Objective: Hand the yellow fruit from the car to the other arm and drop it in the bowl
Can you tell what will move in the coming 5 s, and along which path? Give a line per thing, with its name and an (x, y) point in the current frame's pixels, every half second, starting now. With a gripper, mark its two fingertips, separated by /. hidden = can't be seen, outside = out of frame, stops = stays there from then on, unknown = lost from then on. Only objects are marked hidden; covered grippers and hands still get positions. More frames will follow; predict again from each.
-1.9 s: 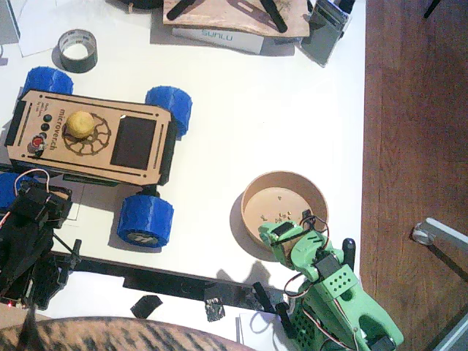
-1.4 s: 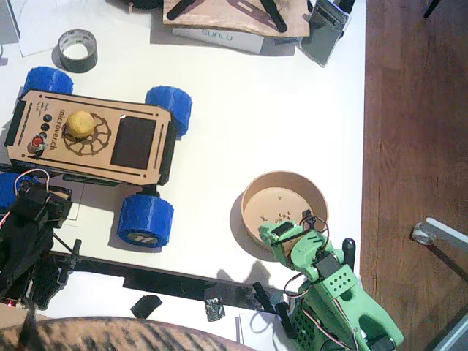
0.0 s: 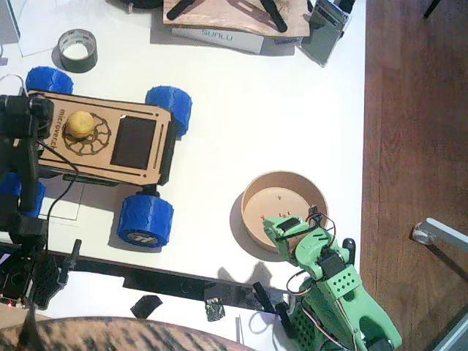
yellow fruit: (80, 124) (80, 124) (80, 124) (80, 124) (80, 124) (80, 124) (80, 124) (74, 122) (112, 155) (153, 207) (174, 241)
left gripper: (41, 117)/(44, 111) (47, 122)/(51, 106) (63, 130)/(67, 105) (72, 134)/(77, 106) (76, 135)/(82, 109) (79, 135)/(84, 112) (79, 135)/(84, 113) (73, 133)/(73, 110) (109, 167)/(103, 144) (156, 219)/(147, 195) (177, 253)/(168, 228)
right gripper: (265, 227)/(263, 221) (265, 227)/(263, 221) (266, 230)/(264, 224) (266, 230)/(265, 224) (266, 230)/(265, 224) (266, 230)/(265, 224) (266, 230)/(264, 224) (264, 228)/(262, 223) (246, 229)/(244, 225) (222, 234)/(220, 235) (204, 244)/(201, 251)

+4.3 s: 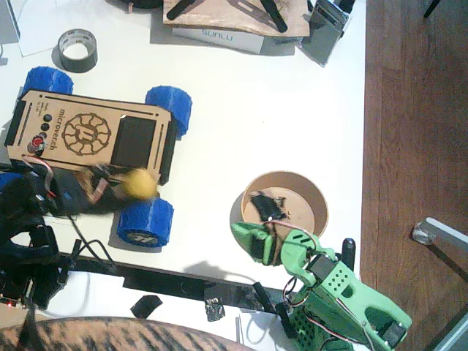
yellow fruit: (140, 184) (174, 241) stops
left gripper: (143, 196)/(132, 173) (176, 253)/(168, 228) (177, 253)/(168, 228) (177, 253)/(168, 228) (177, 253)/(168, 228) (177, 253)/(168, 228) (177, 253)/(168, 228) (177, 253)/(168, 228) (177, 253)/(168, 228) (177, 253)/(165, 220) (177, 252)/(162, 209)
right gripper: (233, 228)/(231, 225) (205, 243)/(203, 249) (204, 244)/(197, 255) (201, 245)/(186, 274) (197, 241)/(180, 273) (204, 240)/(181, 269) (195, 232)/(174, 264) (185, 228)/(163, 259) (180, 226)/(157, 254) (179, 226)/(159, 249) (179, 226)/(161, 245)

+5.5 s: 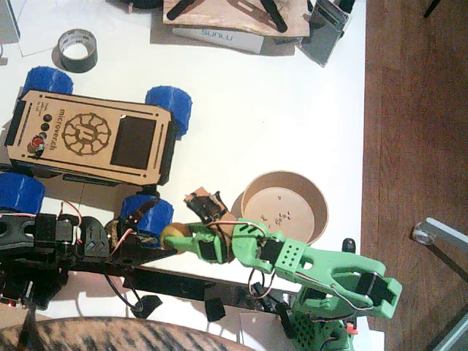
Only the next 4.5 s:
yellow fruit: (176, 238) (208, 204) (244, 184) (272, 182) (284, 189) (288, 199) (305, 213) (295, 228) hidden (294, 227)
left gripper: (177, 252)/(159, 198) (176, 244)/(154, 193) (137, 219)/(121, 179) (77, 192)/(75, 171) (57, 191)/(59, 183) (51, 192)/(63, 177) (51, 192)/(56, 190) stops
right gripper: (178, 227)/(164, 240) (210, 202)/(200, 199) (245, 189)/(242, 173) (272, 189)/(276, 170) (283, 196)/(290, 177) (286, 200)/(292, 172) (293, 195)/(293, 173) (286, 185)/(284, 177) (261, 214)/(259, 208) (267, 228)/(264, 222)

